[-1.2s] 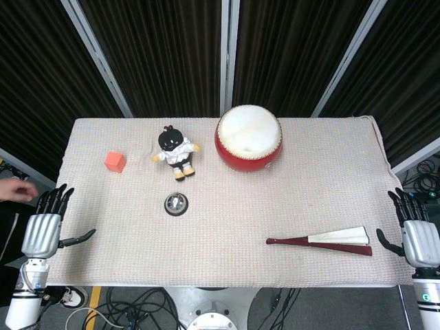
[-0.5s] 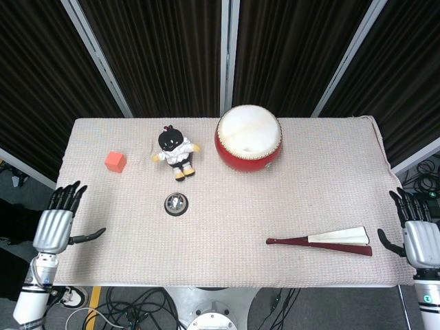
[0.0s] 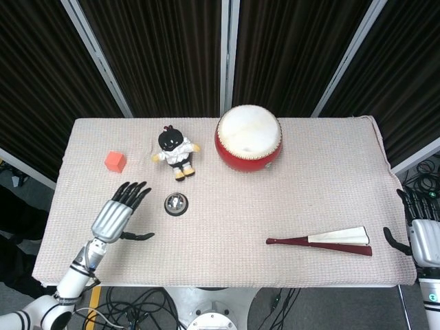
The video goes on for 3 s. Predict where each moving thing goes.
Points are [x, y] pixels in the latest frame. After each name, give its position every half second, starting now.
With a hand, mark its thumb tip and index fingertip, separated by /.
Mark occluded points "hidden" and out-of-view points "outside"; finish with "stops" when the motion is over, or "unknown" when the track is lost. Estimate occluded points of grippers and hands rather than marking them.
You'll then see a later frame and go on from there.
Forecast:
left robot hand: [153, 234]/[151, 189] [180, 232]/[183, 190] [187, 230]/[190, 190] [188, 235]/[191, 196] stops

